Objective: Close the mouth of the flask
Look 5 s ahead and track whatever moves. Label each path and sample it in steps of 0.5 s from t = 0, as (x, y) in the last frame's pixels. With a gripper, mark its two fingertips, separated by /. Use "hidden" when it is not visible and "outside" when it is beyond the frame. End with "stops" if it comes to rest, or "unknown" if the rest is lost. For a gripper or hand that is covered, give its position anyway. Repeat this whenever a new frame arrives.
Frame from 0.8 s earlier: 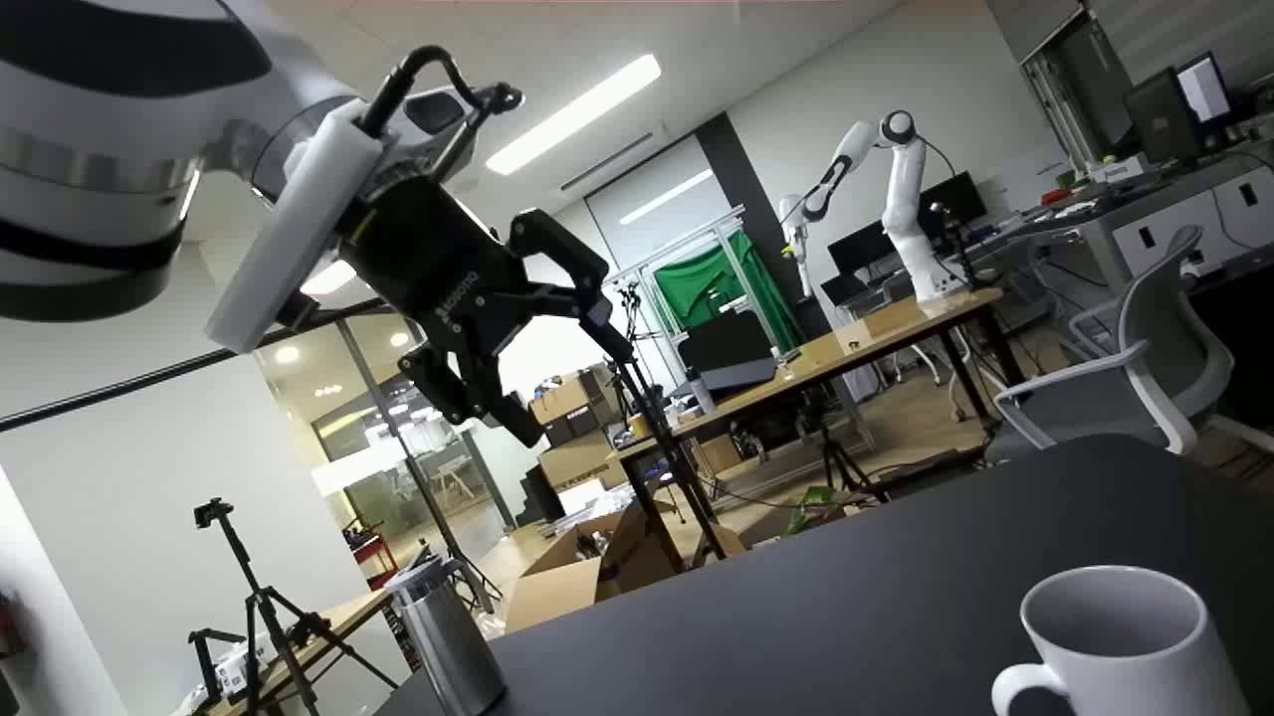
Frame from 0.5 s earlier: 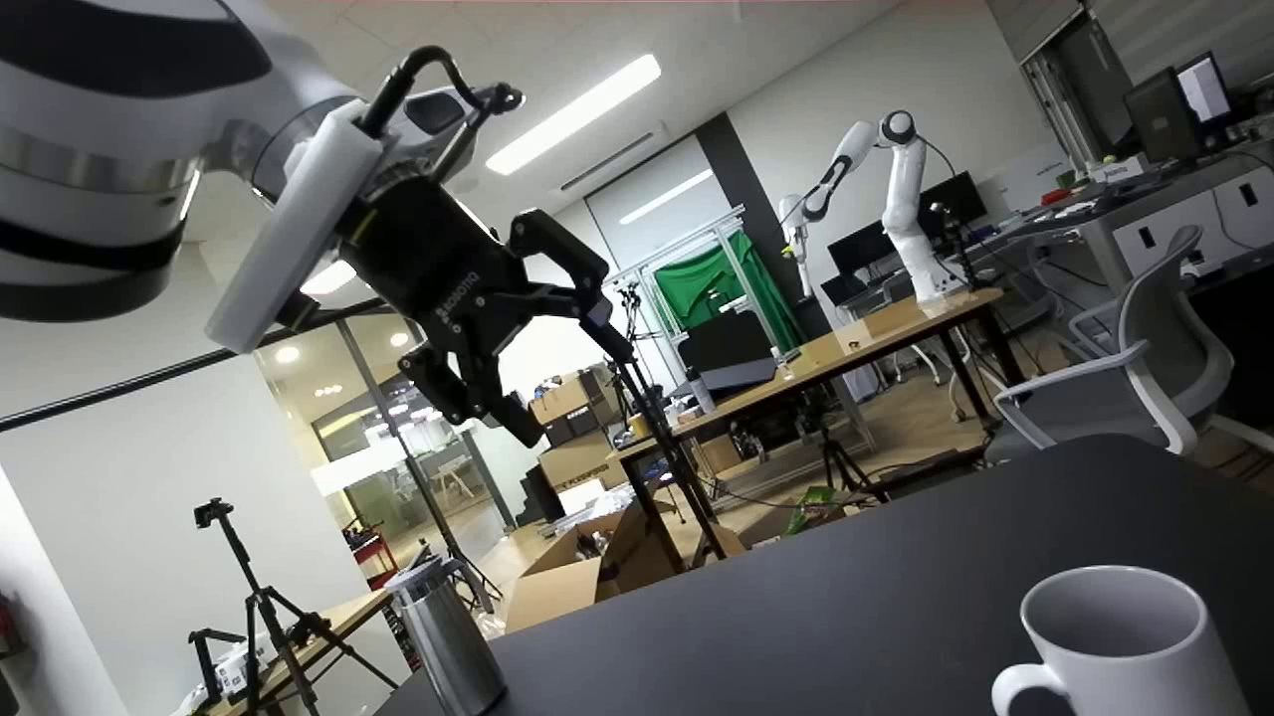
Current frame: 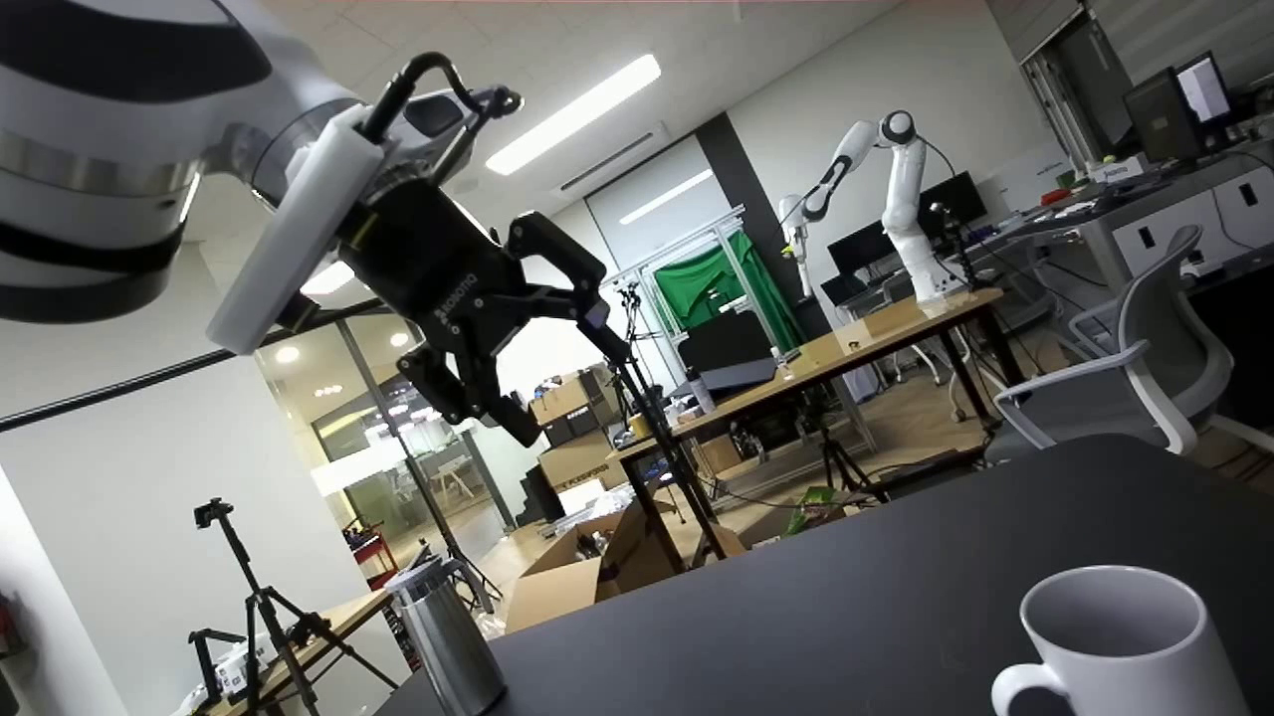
black two-finger gripper: (532, 440)/(623, 360) (447, 447)/(528, 399) (410, 461)/(482, 419) (377, 476)/(439, 438) (373, 474)/(434, 435) (372, 470)/(432, 431) (374, 485)/(410, 452) (381, 533)/(392, 502) (394, 535)/(392, 509) (415, 540)/(405, 516) (428, 547)/(418, 524)

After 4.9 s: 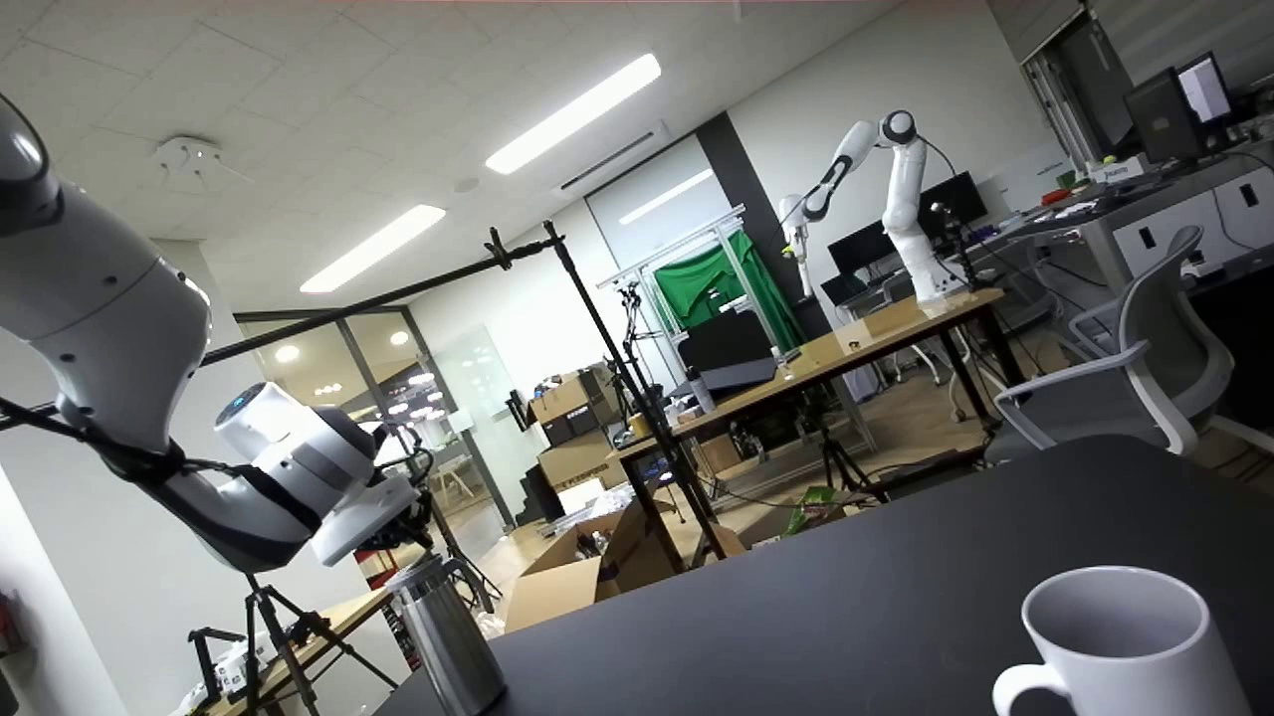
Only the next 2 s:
black two-finger gripper: (428, 547)/(418, 523) (430, 550)/(421, 526) (431, 550)/(429, 530) (424, 523)/(452, 498) (420, 499)/(466, 459)

